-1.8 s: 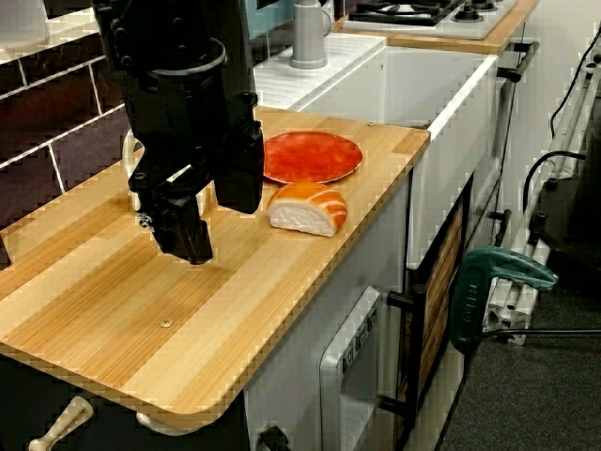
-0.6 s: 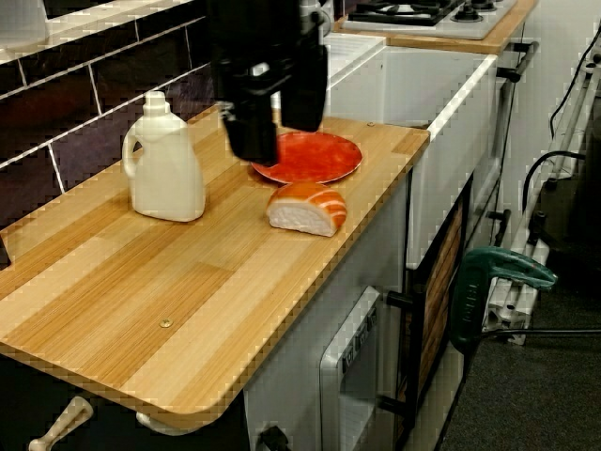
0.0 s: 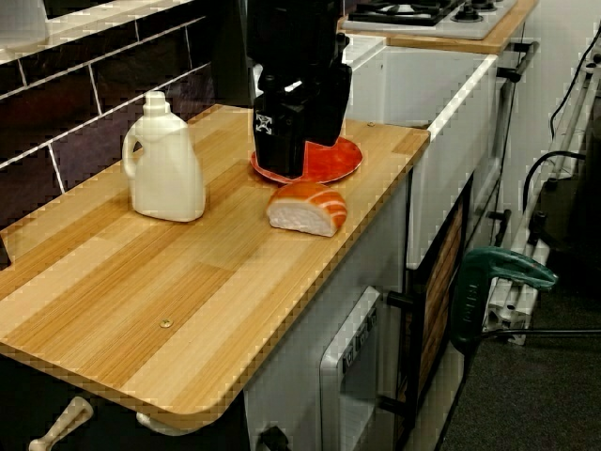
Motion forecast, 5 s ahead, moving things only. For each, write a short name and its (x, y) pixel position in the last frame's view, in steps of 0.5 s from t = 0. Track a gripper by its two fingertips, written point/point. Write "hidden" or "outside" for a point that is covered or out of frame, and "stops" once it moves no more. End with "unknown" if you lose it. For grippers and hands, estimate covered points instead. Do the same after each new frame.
salmon sushi toy: (307, 209) (307, 209) (307, 209) (307, 209) (299, 211) (289, 214) (280, 201) (270, 166) (261, 131) (283, 124) (305, 116)
black robot gripper: (281, 173)/(321, 141) (283, 186)/(321, 154) (284, 199)/(320, 167) (286, 213)/(319, 180) (285, 221)/(316, 187) (284, 228)/(313, 192) (278, 219)/(307, 184) (265, 187)/(299, 154) (253, 155)/(290, 124) (274, 148)/(314, 118) (296, 140)/(337, 111)

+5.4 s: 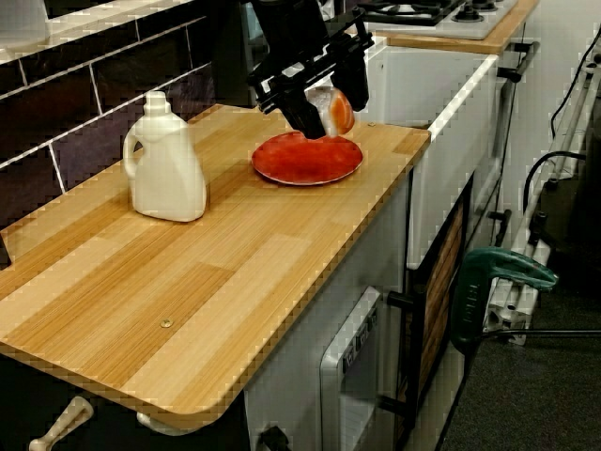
salmon sushi toy: (322, 111) (332, 113) (343, 116) (334, 121) (325, 127) (323, 129) (327, 129) (315, 136) (309, 147) stops
black robot gripper: (313, 134)/(356, 106) (324, 136)/(366, 108) (336, 138)/(376, 109) (328, 144)/(365, 113) (319, 150)/(355, 118) (318, 153)/(353, 119) (322, 153)/(357, 117) (312, 161)/(344, 124) (300, 167)/(334, 126) (298, 169)/(333, 128) (296, 171)/(332, 130)

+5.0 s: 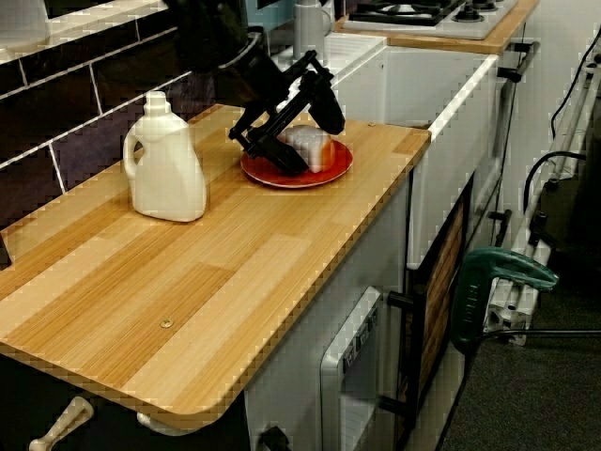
black robot gripper: (296, 171)/(332, 130) (303, 159)/(342, 122) (310, 147)/(352, 114) (317, 139)/(362, 107) (315, 139)/(358, 108) (308, 142)/(350, 112) (300, 145)/(342, 113) (307, 143)/(349, 113) (315, 142)/(357, 112) (312, 143)/(353, 114) (309, 147)/(349, 117)

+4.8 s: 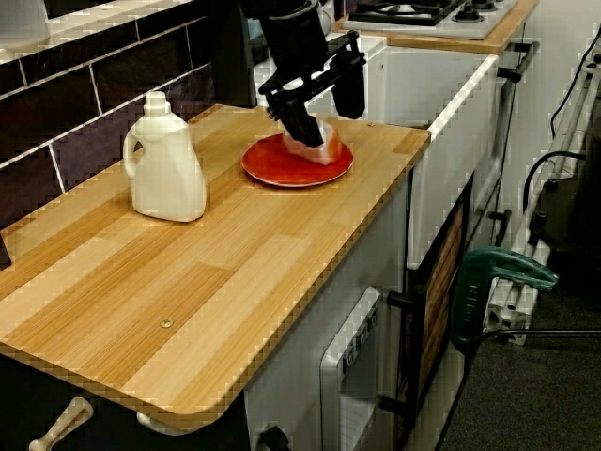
black robot gripper: (311, 144)/(351, 115) (305, 151)/(345, 120) (300, 158)/(339, 126) (302, 156)/(342, 124) (283, 143)/(325, 111) (258, 128)/(303, 96) (233, 114)/(280, 82) (204, 120)/(252, 89) (176, 125)/(225, 97) (166, 138)/(216, 109) (169, 154)/(218, 126)

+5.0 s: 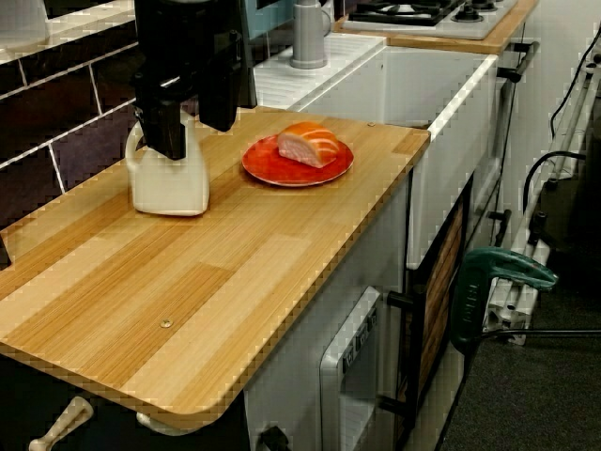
salmon sushi toy: (309, 144) (309, 144) (309, 144) (309, 144) (309, 144) (309, 144) (309, 144) (309, 144) (309, 144) (309, 144) (299, 123)
white detergent bottle: (168, 156) (177, 157) (186, 158) stops
black robot gripper: (169, 154)/(218, 126) (166, 163)/(214, 133) (164, 172)/(210, 141) (168, 174)/(213, 142) (177, 170)/(221, 140) (214, 145)/(262, 118) (272, 131)/(321, 110) (278, 142)/(325, 120) (284, 153)/(328, 131) (290, 164)/(332, 142) (280, 148)/(320, 125)

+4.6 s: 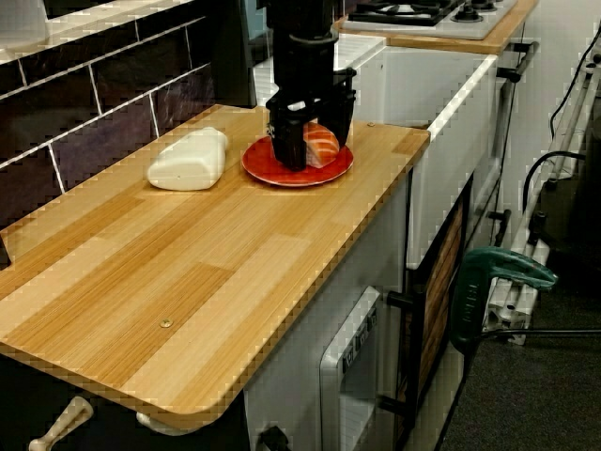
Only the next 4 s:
salmon sushi toy: (309, 144) (296, 118) (283, 92) (243, 84) (199, 109) (190, 171) (196, 201) (204, 222) (209, 235)
black robot gripper: (291, 166)/(332, 144) (277, 144)/(317, 120) (264, 121)/(301, 96) (221, 115)/(262, 89) (174, 141)/(220, 111) (168, 201)/(212, 168) (169, 212)/(217, 178) (170, 210)/(222, 175) (170, 209)/(224, 174)

